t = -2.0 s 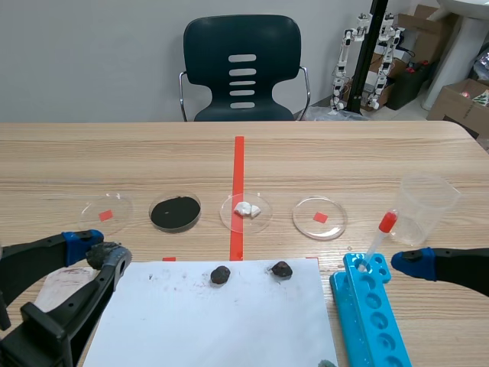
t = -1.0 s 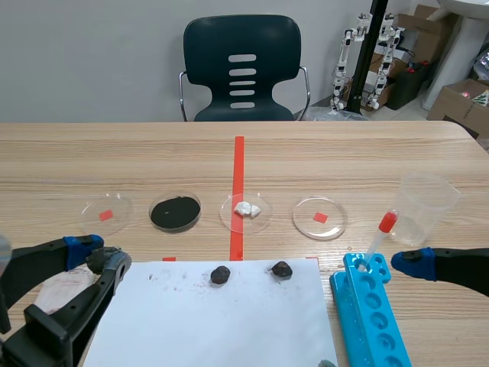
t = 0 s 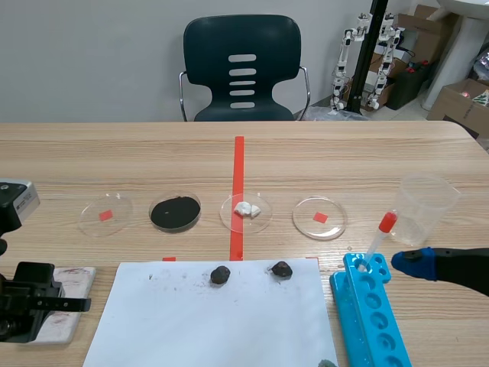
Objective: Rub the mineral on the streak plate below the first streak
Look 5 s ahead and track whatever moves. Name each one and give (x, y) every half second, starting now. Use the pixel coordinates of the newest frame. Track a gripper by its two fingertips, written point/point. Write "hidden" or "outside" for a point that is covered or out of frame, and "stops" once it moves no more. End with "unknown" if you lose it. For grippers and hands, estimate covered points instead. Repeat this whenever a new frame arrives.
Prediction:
left gripper: (27, 293)/(50, 297) (29, 297)/(51, 302) (31, 301)/(52, 306) (33, 305)/(53, 310) (43, 304)/(63, 309) (30, 304)/(51, 309) (33, 305)/(54, 309) (35, 305)/(55, 310) (29, 304)/(49, 309) (42, 300)/(62, 305) (46, 297)/(67, 302)

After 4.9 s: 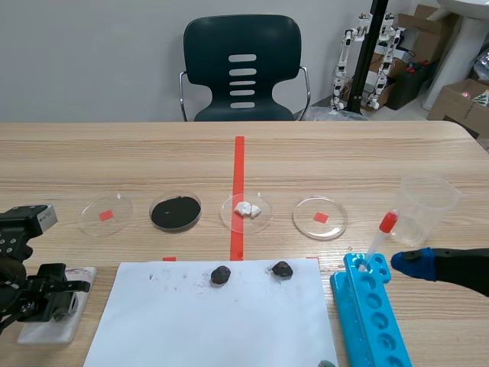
dark mineral rock: hidden hidden hidden hidden hidden hidden (45, 215) (65, 224) (86, 234) (98, 240) (99, 239)
left gripper: (52, 296)/(73, 300) (24, 304)/(45, 309) (34, 304)/(55, 309) (44, 304)/(65, 309) (42, 306)/(62, 311) (16, 291)/(38, 296) (34, 208)/(60, 213) (57, 214)/(81, 222) (80, 221)/(103, 231) (93, 225)/(115, 237) (94, 224)/(115, 236)

